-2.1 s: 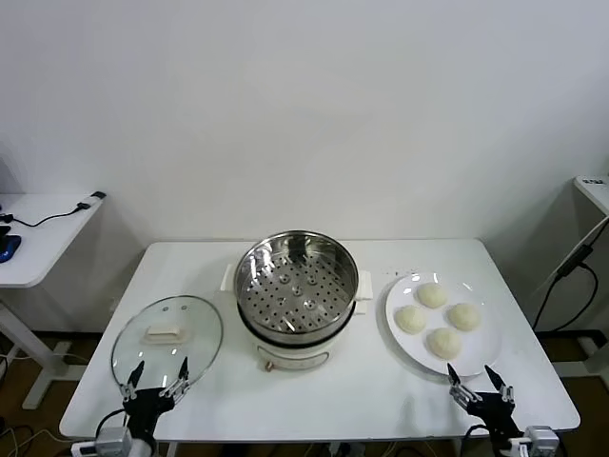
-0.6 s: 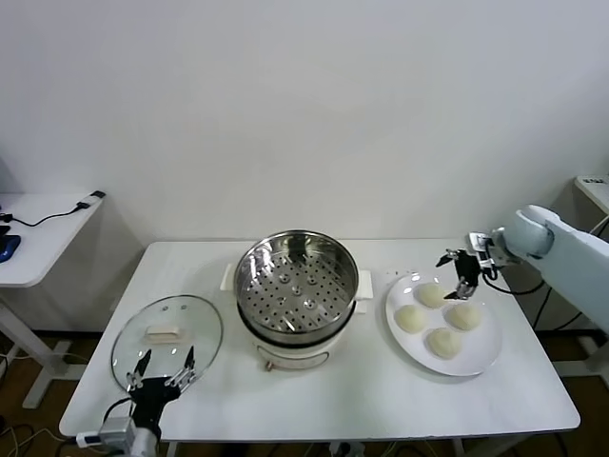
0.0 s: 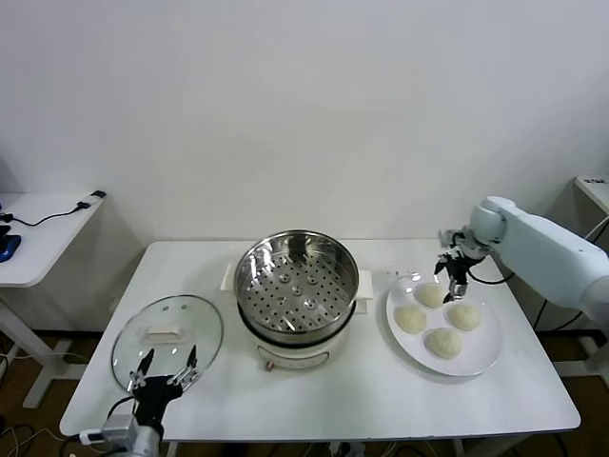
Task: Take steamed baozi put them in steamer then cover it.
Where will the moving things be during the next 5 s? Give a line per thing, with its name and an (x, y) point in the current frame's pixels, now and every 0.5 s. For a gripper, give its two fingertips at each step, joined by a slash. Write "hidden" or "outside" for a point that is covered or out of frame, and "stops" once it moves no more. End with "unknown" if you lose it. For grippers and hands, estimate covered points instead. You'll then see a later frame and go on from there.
white baozi: (432, 295) (429, 294) (393, 275) (356, 256) (325, 243) (311, 256) (301, 265) stops
robot's right gripper: (439, 276)/(445, 305) (437, 279)/(441, 307) (436, 280)/(438, 298) (383, 221)/(392, 240) (305, 248)/(328, 260) (294, 256)/(317, 262) (290, 256)/(316, 263) (292, 233)/(325, 245) (377, 225)/(401, 253) (416, 277)/(427, 309) (417, 294)/(423, 325)

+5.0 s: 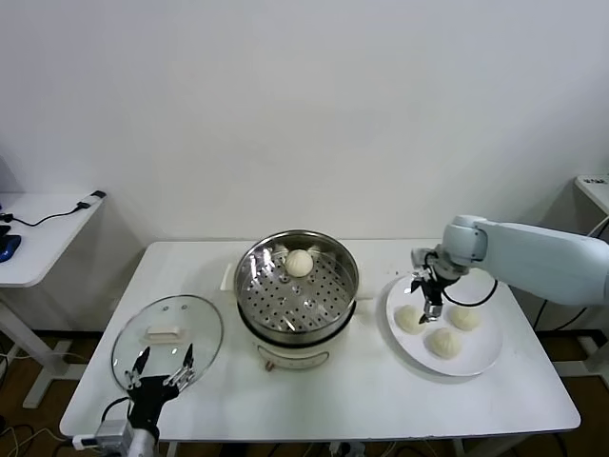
white baozi: (410, 319) (410, 319) (410, 306) (385, 268) (322, 249) (278, 273) (266, 285) stops
robot's left gripper: (147, 349)/(188, 345) (148, 349)/(189, 346) (148, 348)/(189, 344) (151, 343)/(192, 340) (153, 336)/(194, 333) (154, 335)/(196, 333) (154, 335)/(196, 332) (153, 334)/(195, 331) (151, 331)/(192, 328) (151, 335)/(193, 331) (151, 337)/(192, 333)
robot's right gripper: (417, 294)/(423, 325) (416, 303)/(419, 331) (416, 302)/(419, 322) (392, 234)/(396, 255) (310, 241)/(312, 265) (280, 262)/(280, 285) (271, 273)/(271, 296) (281, 251)/(284, 284) (392, 232)/(403, 265) (454, 299)/(464, 334) (458, 323)/(464, 357)

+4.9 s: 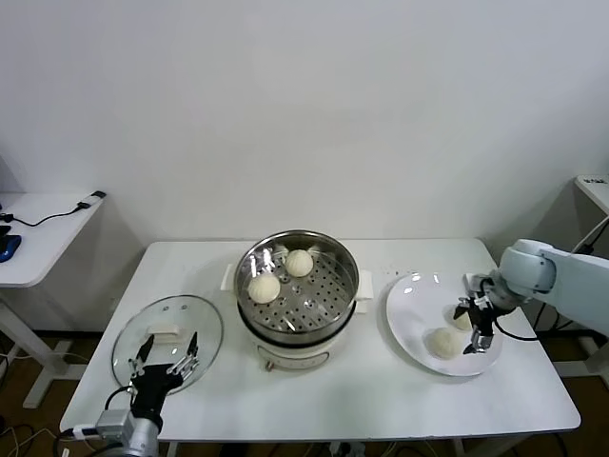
white baozi: (444, 343) (444, 343) (443, 342) (394, 330) (345, 317) (304, 308) (299, 312) (294, 315) stops
robot's right gripper: (459, 320)/(466, 355) (450, 324)/(455, 357) (445, 329)/(449, 354) (405, 256)/(416, 281) (318, 264)/(345, 279) (287, 306)/(316, 311) (273, 313)/(310, 317) (296, 276)/(335, 284) (407, 230)/(435, 257) (469, 275)/(483, 307) (476, 298)/(484, 329)

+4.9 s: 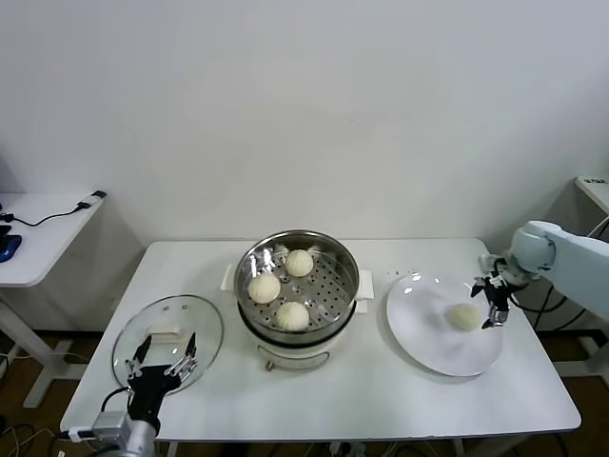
white baozi: (464, 316) (464, 316) (457, 302) (414, 250) (341, 252) (329, 279) (328, 288) stops
robot's left gripper: (148, 337)/(190, 334) (148, 338)/(190, 335) (149, 337)/(192, 334) (153, 331)/(195, 328) (157, 327)/(199, 325) (157, 330)/(199, 327) (156, 331)/(199, 328) (157, 330)/(199, 329) (149, 327)/(192, 326) (147, 327)/(190, 327) (127, 319)/(171, 327)
robot's right gripper: (477, 296)/(486, 328) (467, 300)/(473, 328) (465, 297)/(469, 316) (411, 229)/(416, 249) (340, 243)/(343, 265) (333, 272)/(335, 293) (331, 270)/(333, 301) (320, 226)/(318, 258) (377, 158)/(353, 182) (458, 207)/(424, 218) (471, 310)/(436, 313)

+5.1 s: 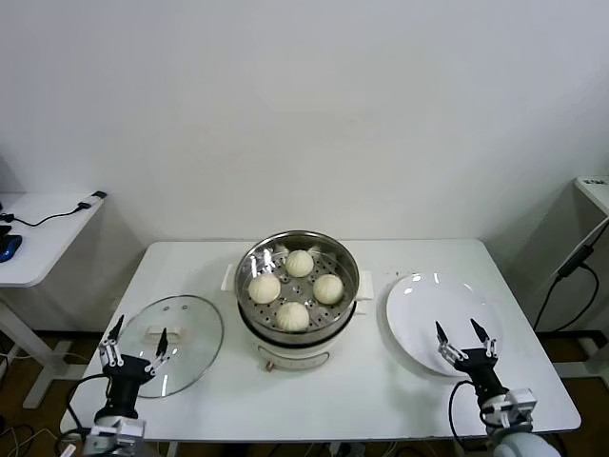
glass lid with white handle: (167, 346) (167, 346) (167, 346) (167, 346) (166, 347) (190, 319) (215, 292) (245, 271) (301, 276) (299, 279) (297, 282)
robot's left gripper: (122, 318)/(165, 329) (138, 332)/(159, 349) (146, 321)/(159, 339) (151, 315)/(159, 330) (152, 323)/(154, 326) (122, 298)/(123, 300) (135, 241)/(137, 244) (223, 242)/(225, 244) (279, 245)/(280, 247) (284, 247)/(284, 250) (282, 252)/(282, 255)
robot's right gripper: (472, 320)/(437, 322) (477, 337)/(440, 337) (484, 344)/(446, 344) (484, 347)/(446, 347) (478, 348)/(440, 349) (482, 346)/(443, 347) (485, 338)/(445, 339) stops

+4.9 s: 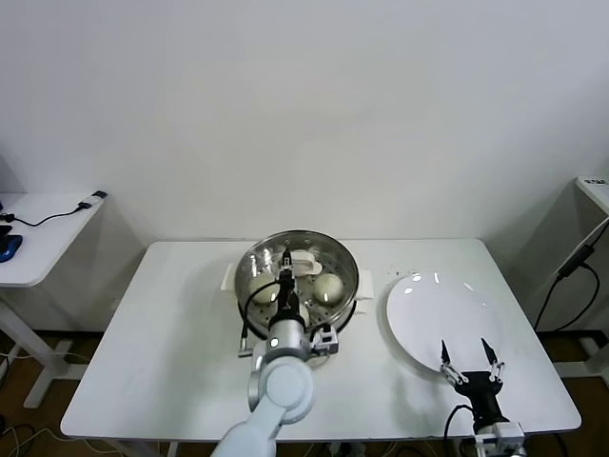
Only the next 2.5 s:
robot's left gripper: (282, 252)/(283, 254) (285, 248)/(288, 263) (269, 243)/(286, 272) (179, 257)/(219, 275) (151, 306)/(189, 310) (142, 319)/(180, 319)
robot's right gripper: (484, 339)/(444, 341) (480, 336)/(440, 338) (475, 334)/(436, 336) (472, 330)/(433, 331) (476, 333)/(437, 331) (475, 335)/(437, 333)

